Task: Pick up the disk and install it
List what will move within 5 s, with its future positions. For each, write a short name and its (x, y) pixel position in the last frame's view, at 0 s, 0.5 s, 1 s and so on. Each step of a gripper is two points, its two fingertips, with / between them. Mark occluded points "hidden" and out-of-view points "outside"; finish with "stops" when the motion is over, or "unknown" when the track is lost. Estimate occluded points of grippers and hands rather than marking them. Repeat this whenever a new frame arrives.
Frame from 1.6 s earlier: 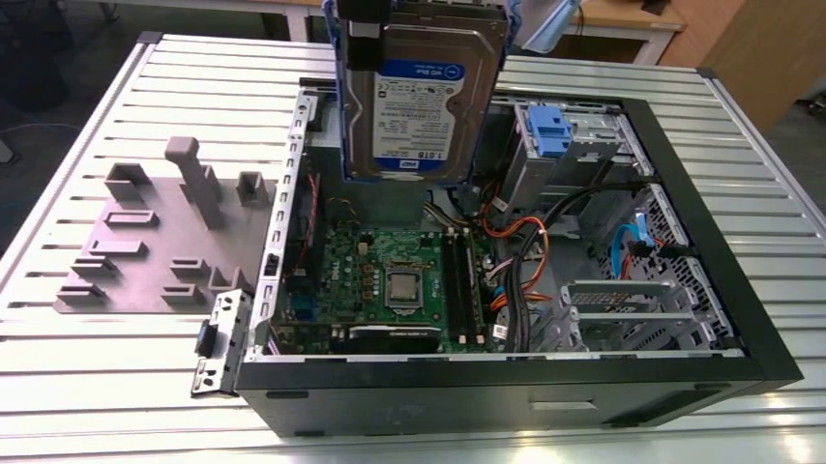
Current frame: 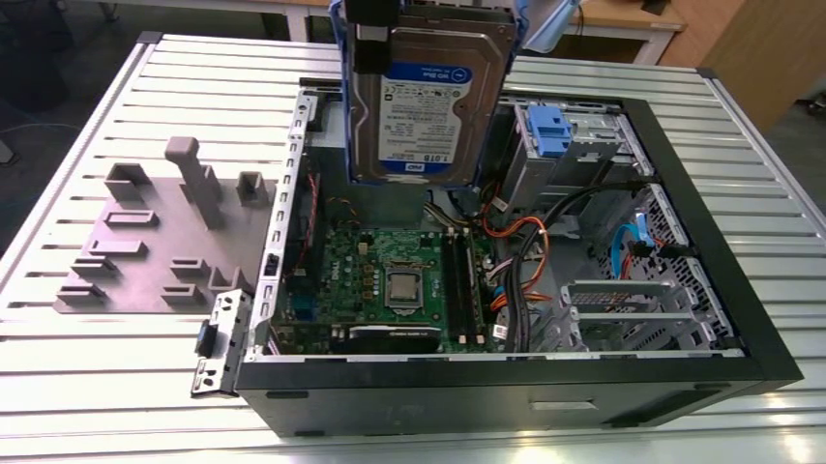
hard drive in blue caddy: (422, 97) (430, 101) (437, 106) (456, 109) (464, 115) (468, 127) (473, 145) (497, 151) (527, 155) (537, 166) (547, 182)
gripper: (377, 45)/(375, 67) (377, 51)/(375, 75) (385, 54)/(383, 77) (408, 56)/(408, 79) (412, 60)/(413, 84) (414, 76)/(414, 101) (417, 91)/(418, 119) (442, 96)/(444, 124) (476, 100)/(481, 128) (487, 110)/(492, 139) (492, 127)/(498, 158)

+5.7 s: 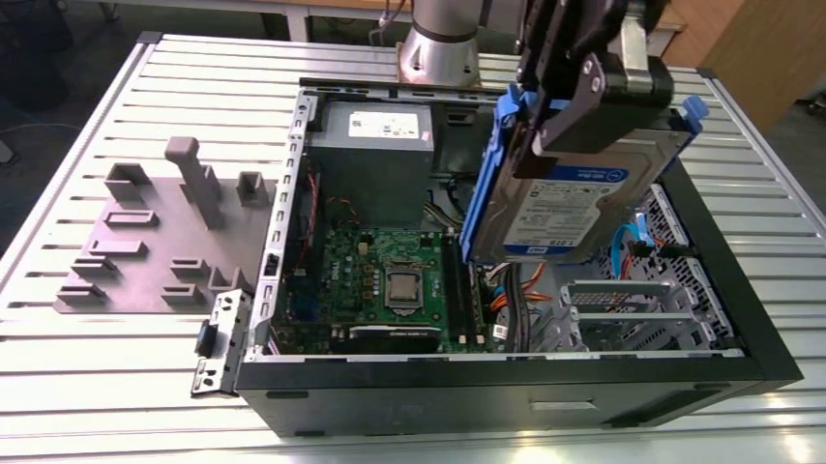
hard drive in blue caddy: (570, 192) (587, 202) (604, 212) (620, 222) (640, 229) (659, 234) (677, 237) (684, 240) (689, 245) stops
gripper: (523, 138)/(530, 169) (533, 153)/(541, 185) (553, 163)/(562, 196) (578, 171)/(589, 204) (602, 179)/(614, 212) (627, 185)/(641, 218) (646, 189)/(661, 221) (654, 192)/(669, 225) (657, 198)/(672, 230) stops

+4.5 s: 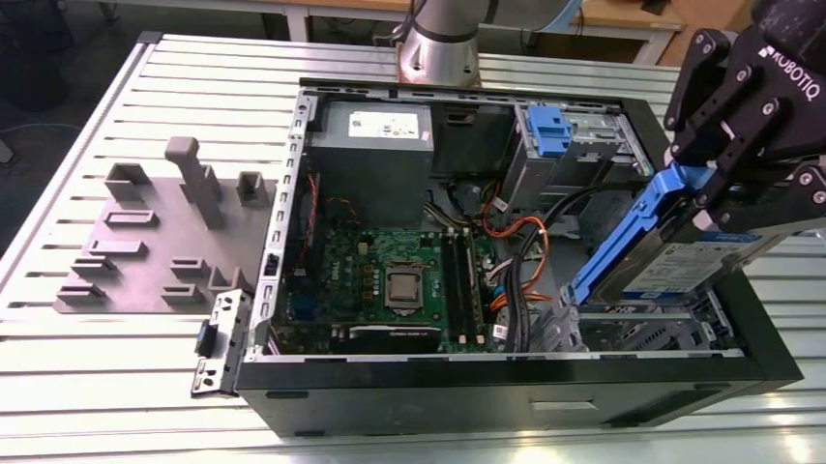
hard drive in blue caddy: (693, 247) (693, 249) (692, 251) (690, 254) (689, 256) (687, 258) (686, 260) (684, 262) (655, 281) (627, 299) (604, 314)
gripper: (661, 201)/(676, 233) (660, 202)/(675, 234) (659, 204)/(674, 236) (657, 207)/(671, 238) (655, 210)/(669, 241) (651, 214)/(665, 245) (650, 216)/(663, 248) (650, 216)/(663, 248) (646, 211)/(665, 257) (640, 218)/(658, 265) (635, 233)/(648, 266)

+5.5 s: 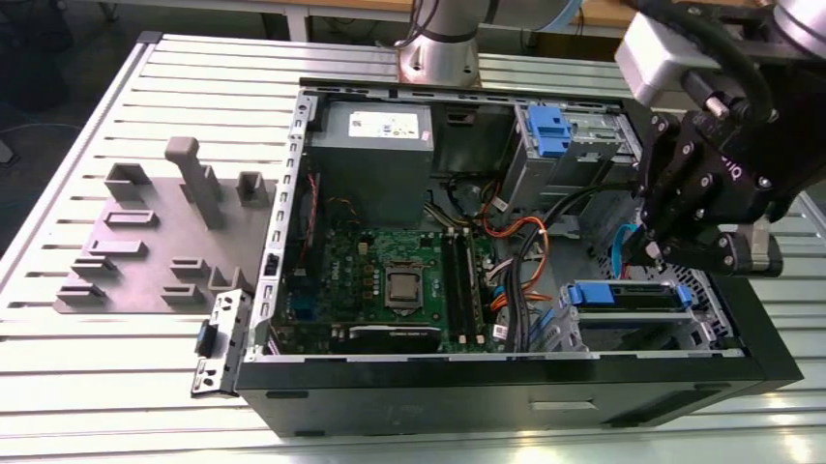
gripper: (633, 250)/(638, 263) (630, 263)/(630, 263) (624, 269)/(624, 270) (619, 275)/(619, 275) (614, 280)/(614, 281) (613, 282)/(613, 282) (613, 282)/(613, 282) (613, 282)/(613, 282) (618, 282)/(618, 283) (636, 283)/(636, 283) (656, 283)/(656, 284)

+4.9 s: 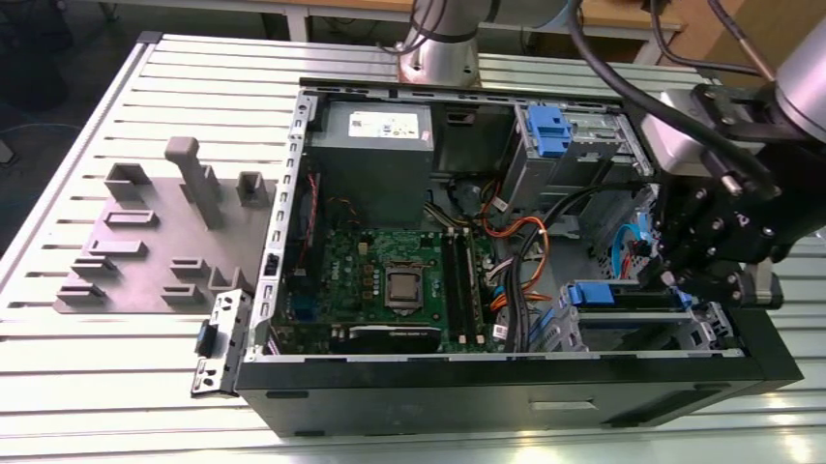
gripper: (652, 283)/(652, 284) (669, 281)/(670, 282) (675, 278)/(675, 278) (674, 268)/(674, 269) (682, 264)/(682, 265) (683, 259)/(684, 259) (680, 251)/(680, 252) (677, 245)/(677, 246) (677, 245)/(677, 245) (676, 244)/(678, 248) (672, 235)/(678, 248)

